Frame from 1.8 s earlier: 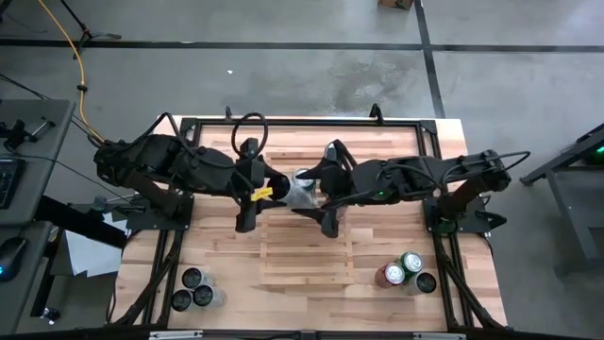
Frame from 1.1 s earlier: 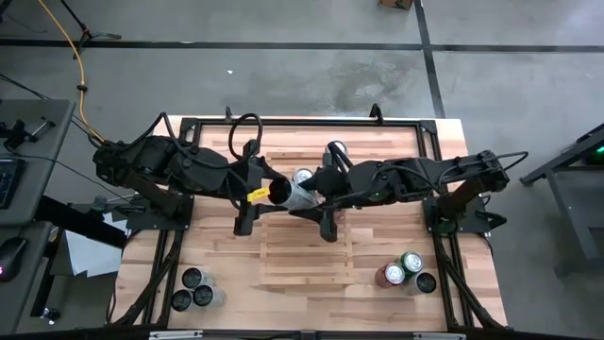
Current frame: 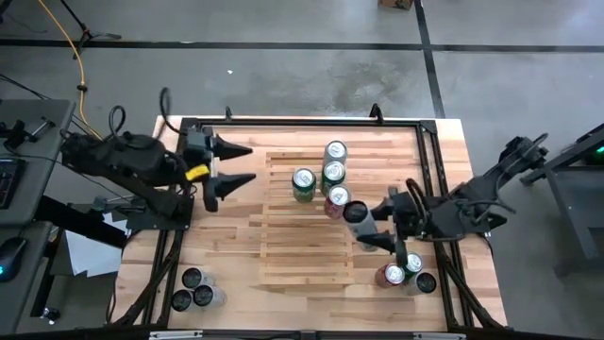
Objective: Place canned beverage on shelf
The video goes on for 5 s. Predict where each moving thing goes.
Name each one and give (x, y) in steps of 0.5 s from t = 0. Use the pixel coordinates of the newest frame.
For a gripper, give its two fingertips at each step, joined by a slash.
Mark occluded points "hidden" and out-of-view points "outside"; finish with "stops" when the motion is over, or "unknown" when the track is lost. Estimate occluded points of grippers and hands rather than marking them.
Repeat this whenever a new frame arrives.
slim silver can with black top: (361, 226) (351, 223) (345, 221) stops
robot's left gripper: (253, 149)/(256, 172) (245, 132)/(250, 153) (243, 127)/(249, 147) stops
robot's right gripper: (356, 235)/(355, 217) (345, 227)/(346, 211) (340, 233)/(342, 215) (337, 229)/(339, 211) (337, 231)/(339, 210) (337, 233)/(338, 213) (336, 232)/(338, 212) (336, 233)/(338, 211) (336, 241)/(337, 213) (337, 242)/(337, 214) (346, 240)/(345, 212)

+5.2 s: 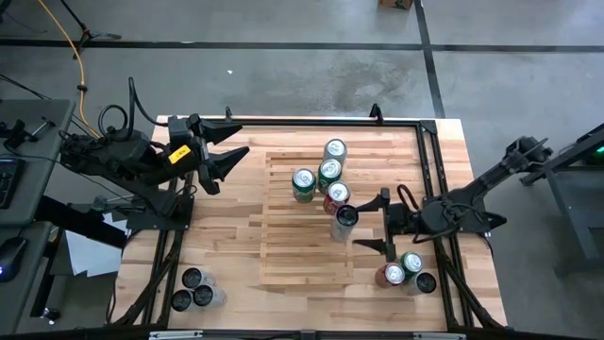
robot's left gripper: (242, 126)/(249, 147) (242, 125)/(249, 148) (243, 128)/(250, 150) (239, 150)/(245, 169) (196, 204)/(213, 212) (178, 262)/(200, 265) (178, 271)/(201, 275) (181, 272)/(203, 276) (181, 272)/(204, 276) (183, 275)/(205, 279) (184, 268)/(201, 272)
robot's right gripper: (353, 240)/(351, 212) (378, 221)/(372, 194) (395, 159)/(391, 140) (366, 147)/(379, 124) (364, 146)/(380, 134) (363, 164)/(379, 148) stops

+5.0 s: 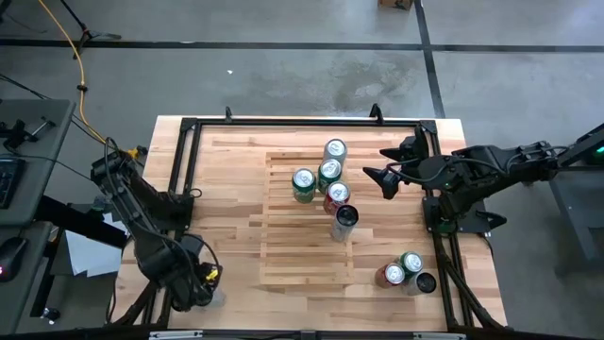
slim silver can with black top: hidden (210, 235) (241, 218) (278, 220) (288, 230) (284, 231) (278, 235) (283, 238) (283, 237) (281, 237) (277, 226)
robot's left gripper: (185, 270)/(201, 274) (189, 229)/(203, 233) (218, 204)/(226, 212) (260, 199)/(264, 218) (274, 216)/(275, 237) (273, 214)/(273, 235) (264, 218)/(260, 240) (273, 220)/(270, 243) (270, 220)/(267, 243) (263, 222)/(258, 255) (232, 185)/(238, 217)
robot's right gripper: (363, 168)/(378, 152) (363, 169)/(378, 153) (356, 184)/(363, 164) (349, 228)/(340, 200) (317, 233)/(318, 201) (309, 250)/(311, 218) (282, 249)/(289, 218) (278, 252)/(286, 221) (279, 249)/(284, 228) (280, 249)/(284, 230) (275, 240)/(278, 219)

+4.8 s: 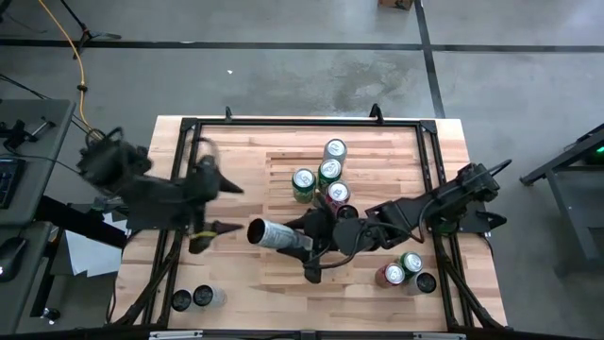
slim silver can with black top: (280, 237) (272, 211) (267, 208) (264, 202) (260, 193) (278, 207) (301, 226) (313, 229) stops
robot's left gripper: (243, 194)/(244, 227) (237, 198)/(245, 227) (266, 189)/(265, 223) (270, 179)/(268, 214) (267, 177)/(268, 201) (276, 200)/(275, 222) (308, 212)/(308, 229) (321, 217)/(322, 235) (321, 215)/(321, 238) (321, 211)/(322, 235) (320, 209)/(321, 232)
robot's right gripper: (278, 247)/(282, 227) (271, 223)/(275, 201) (267, 222)/(267, 200) (266, 216)/(268, 194) (269, 221)/(272, 189) (314, 207)/(315, 175) (331, 195)/(336, 164) stops

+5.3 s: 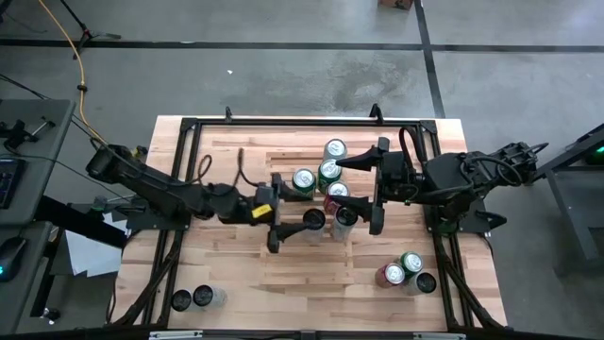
robot's left gripper: (313, 200)/(312, 225) (259, 171)/(251, 197) (239, 171)/(229, 195) (244, 211)/(238, 235) (205, 269)/(210, 293) (202, 288)/(205, 315) (203, 277)/(206, 301) (205, 282)/(205, 306) (206, 284)/(206, 308) (208, 285)/(209, 308) (208, 286)/(209, 304)
robot's right gripper: (330, 196)/(335, 165) (331, 198)/(336, 167) (332, 204)/(336, 174) (333, 207)/(337, 177) (335, 208)/(339, 178) (336, 208)/(340, 179) stops

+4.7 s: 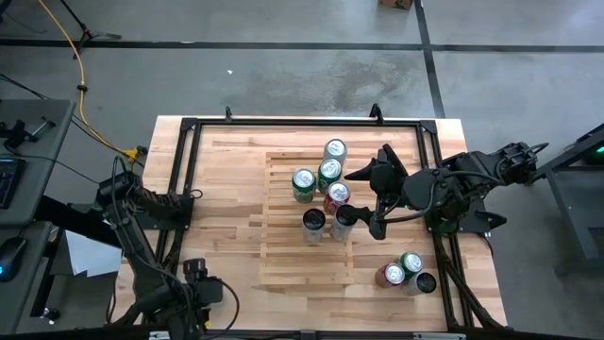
slim silver can with red label: (210, 297) (207, 301) (233, 243) (255, 192) (273, 157) (291, 169) (295, 178) (295, 183) (293, 185) (295, 184) (308, 177)
robot's left gripper: (209, 284)/(210, 308) (208, 283)/(208, 302) (221, 239)/(218, 257) (236, 150)/(241, 165) (252, 147)/(260, 157) (270, 160)/(279, 169) (279, 166)/(286, 182) (280, 170)/(283, 191) (280, 170)/(282, 192) (280, 167)/(283, 196) (248, 152)/(257, 183)
robot's right gripper: (339, 208)/(344, 179) (339, 208)/(344, 179) (337, 208)/(342, 179) (324, 208)/(327, 176) (312, 191)/(322, 159) (299, 188)/(309, 159) (295, 200)/(303, 169) (297, 203)/(302, 173) (293, 198)/(297, 169) (294, 194)/(297, 174) (315, 181)/(319, 161)

